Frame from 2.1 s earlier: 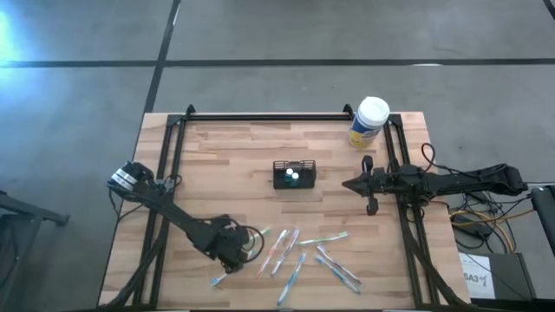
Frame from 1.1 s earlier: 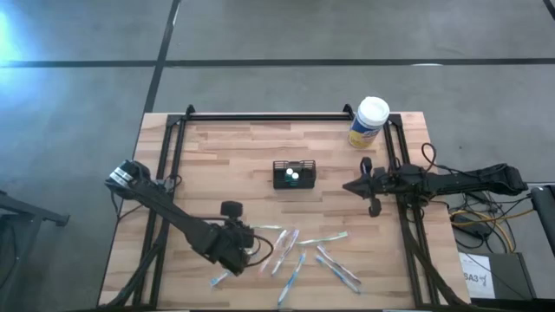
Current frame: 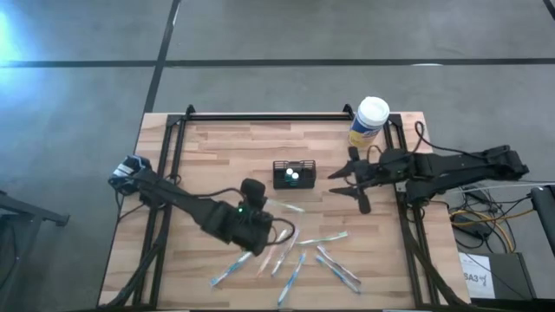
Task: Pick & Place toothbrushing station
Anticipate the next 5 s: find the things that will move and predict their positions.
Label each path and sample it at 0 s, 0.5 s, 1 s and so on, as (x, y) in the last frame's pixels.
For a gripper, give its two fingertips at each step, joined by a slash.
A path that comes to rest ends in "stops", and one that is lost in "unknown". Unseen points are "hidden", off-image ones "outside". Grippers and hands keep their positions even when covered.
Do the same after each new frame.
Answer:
wrapped teal toothbrush: (278, 204) (280, 197) (282, 190) (279, 186) (279, 185) (282, 187) (295, 183) (319, 172) (332, 171) (336, 173) (334, 177)
robot's left gripper: (266, 198)/(266, 199) (271, 187)/(271, 187) (270, 183)/(270, 184) (272, 179)/(272, 179) (272, 181)/(272, 182) (273, 183)/(273, 186) (266, 190)/(265, 206) (251, 203)/(254, 215) (249, 202)/(249, 202) (252, 189)/(252, 190) (283, 175)/(284, 180)
robot's right gripper: (329, 191)/(327, 180) (308, 196)/(307, 182) (294, 196)/(293, 182) (295, 198)/(295, 185) (292, 195)/(292, 186) (293, 192)/(293, 192) (302, 191)/(302, 191) (322, 179)/(322, 178) (329, 174)/(329, 174) (335, 177)/(335, 177) (328, 180)/(328, 179)

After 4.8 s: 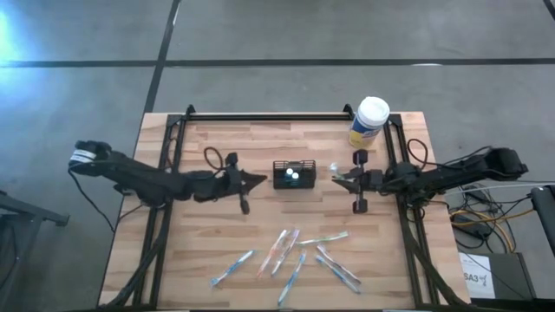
wrapped teal toothbrush: (339, 175) (327, 179) (324, 179) (318, 177) (299, 170) (280, 164) (271, 160) (279, 162) (281, 164) (279, 168) (278, 169)
robot's left gripper: (266, 177)/(267, 177) (308, 169)/(310, 185) (322, 166)/(322, 185) (323, 172)/(323, 177) (305, 160)/(305, 161) (275, 150)/(276, 151) (274, 154)/(275, 155) (281, 157)/(282, 158) (285, 160)/(285, 161) (282, 153)/(286, 163) (242, 163)/(244, 176)
robot's right gripper: (333, 178)/(333, 178) (322, 182)/(322, 182) (320, 181)/(320, 180) (319, 179)/(319, 179) (318, 181)/(319, 170) (321, 190)/(321, 181) (322, 190)/(323, 189) stops

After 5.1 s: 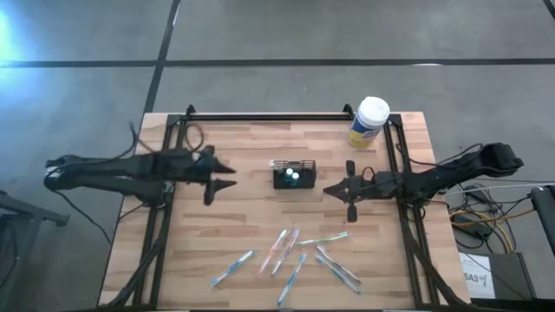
wrapped green toothbrush: (322, 239) (322, 239) (322, 239) (322, 239) (322, 239) (322, 239) (321, 235) (317, 218) (308, 201) (299, 201) (294, 202)
robot's left gripper: (236, 170)/(236, 181) (231, 189)/(231, 190) (231, 189)/(231, 190) (231, 190)/(231, 190) (232, 190)/(232, 191) (232, 190)/(232, 190) (232, 189)/(232, 190) (233, 188)/(233, 188) (260, 198)/(259, 204) (281, 196)/(279, 213) (295, 195)/(294, 212)
robot's right gripper: (323, 191)/(323, 190) (334, 199)/(334, 199) (347, 229)/(347, 228) (346, 239)/(345, 235) (345, 238)/(342, 227) (346, 239)/(344, 229) (344, 232)/(344, 232) (345, 218)/(345, 217) (335, 193)/(335, 193) (319, 190)/(319, 189) (316, 189)/(316, 189)

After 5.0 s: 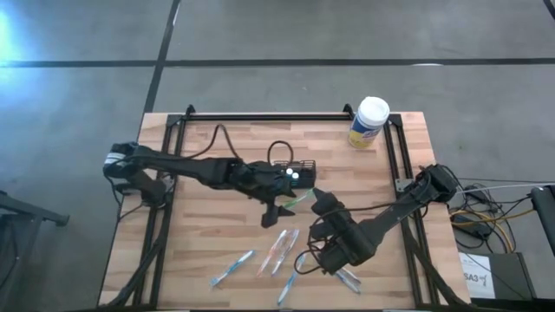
wrapped green toothbrush: (294, 202) (291, 198) (287, 197) (270, 194) (250, 186) (288, 187) (302, 192) (306, 193) (307, 190) (310, 179) (313, 168)
robot's left gripper: (295, 195)/(294, 212) (299, 197)/(298, 204) (296, 199)/(296, 201) (273, 194)/(272, 196) (263, 183)/(263, 185) (297, 186)/(297, 188) (314, 193)/(314, 195) (317, 193)/(317, 195) (317, 193)/(316, 195) (313, 189)/(310, 203) (272, 196)/(270, 207)
robot's right gripper: (316, 189)/(316, 189) (316, 190)/(316, 190) (318, 191)/(318, 191) (337, 189)/(337, 188) (324, 223)/(324, 223) (332, 200)/(332, 200) (328, 200)/(327, 188) (313, 201)/(312, 185) (311, 193)/(311, 192) (317, 188)/(317, 188) (322, 166)/(322, 166)

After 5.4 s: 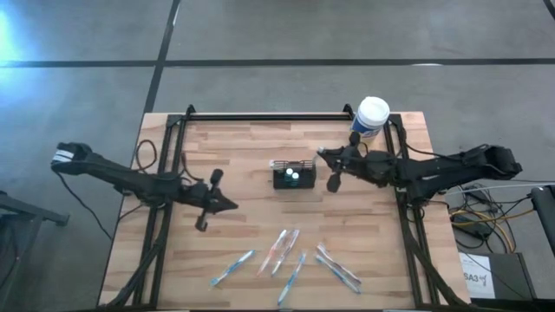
wrapped green toothbrush: (315, 159) (307, 161) (304, 163) (303, 165) (304, 166) stops
robot's right gripper: (318, 151)/(318, 151) (309, 155)/(309, 155) (304, 160)/(304, 160) (305, 161)/(308, 156) (320, 178)/(322, 172) (337, 233)/(337, 229) (340, 253)/(341, 249) (337, 264)/(340, 254) (335, 267)/(338, 258) (336, 264)/(338, 258) (335, 248)/(335, 247)

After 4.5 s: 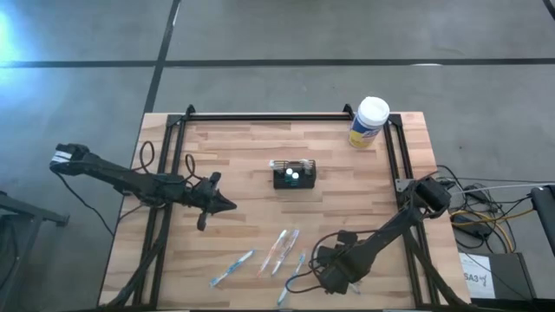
wrapped purple toothbrush: (339, 265) (336, 257) (323, 211) (312, 175) (318, 168) (310, 169) (308, 170) stops
robot's right gripper: (336, 264)/(338, 258) (335, 248)/(335, 247) (319, 207)/(319, 207) (310, 175)/(310, 175) (320, 167)/(320, 167) (305, 168)/(306, 168) (304, 167)/(304, 167) (309, 170)/(309, 170) (308, 174)/(308, 174) (307, 177)/(309, 172) (315, 178)/(317, 168)

